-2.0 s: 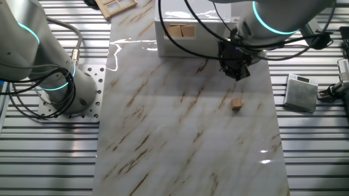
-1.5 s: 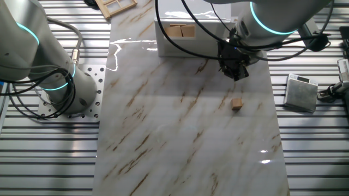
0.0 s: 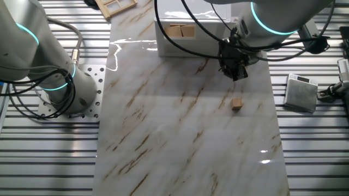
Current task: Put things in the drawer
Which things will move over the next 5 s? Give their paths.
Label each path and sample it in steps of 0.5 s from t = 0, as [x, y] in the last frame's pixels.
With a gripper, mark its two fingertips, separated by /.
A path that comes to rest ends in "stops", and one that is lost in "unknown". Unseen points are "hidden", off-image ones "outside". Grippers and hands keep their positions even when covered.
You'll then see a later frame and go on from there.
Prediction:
gripper: [221, 71]/[221, 71] [221, 71]/[221, 71] [222, 73]/[222, 73] [234, 83]/[234, 83] [249, 98]/[249, 98] [256, 104]/[256, 104] stops

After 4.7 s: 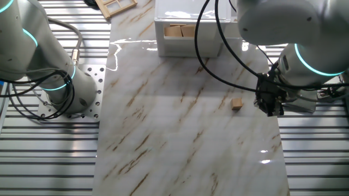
gripper: [256, 103]/[256, 103] [256, 99]/[257, 102] [254, 98]/[254, 104] [248, 96]/[250, 107] [246, 95]/[248, 107] [243, 96]/[244, 107] [242, 96]/[244, 107] [242, 96]/[244, 107] [241, 94]/[244, 109] [238, 96]/[241, 112] [239, 98]/[240, 109]

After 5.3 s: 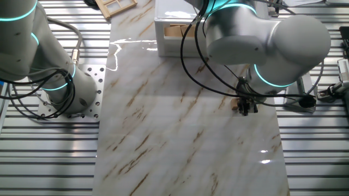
small wooden cube: [237, 104] [237, 104] [237, 104] [239, 103] [244, 99] [246, 95] [246, 95] [246, 95] [247, 85] [248, 67] [248, 59]
gripper: [238, 98]/[240, 109] [237, 99]/[238, 109] [237, 100]/[238, 107] [240, 99]/[241, 106] [245, 94]/[247, 101] [247, 89]/[249, 97] [247, 89]/[250, 97] [247, 89]/[249, 97] [247, 81]/[249, 89] [249, 59]/[251, 67] [249, 51]/[251, 60]

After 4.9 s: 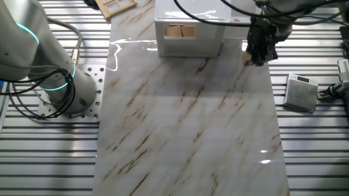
small wooden cube: [248, 59] [248, 59] [248, 57] [249, 46] [254, 26] [259, 13] [259, 10] [257, 9] [256, 9] [256, 9] [254, 6]
gripper: [249, 52]/[251, 61] [249, 52]/[251, 61] [248, 53]/[252, 61] [250, 40]/[253, 48] [256, 18]/[258, 26] [260, 7]/[261, 15] [258, 4]/[259, 12] [257, 4]/[258, 11] [256, 4]/[258, 12] [255, 3]/[257, 11] [253, 1]/[255, 8]

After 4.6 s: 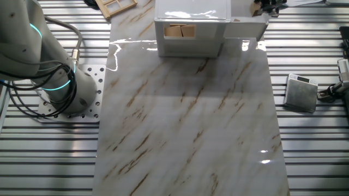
small wooden cube: [256, 9] [254, 5] [249, 9] [248, 10] [247, 10] [248, 11] [249, 12] stops
gripper: [254, 2]/[257, 10] [253, 1]/[255, 9] [248, 5]/[250, 12] [248, 5]/[250, 12] [246, 6]/[248, 13] [246, 7]/[248, 13] [246, 8]/[248, 14] [246, 7]/[248, 14] [245, 6]/[249, 15] [246, 3]/[250, 12] [252, 2]/[253, 6]

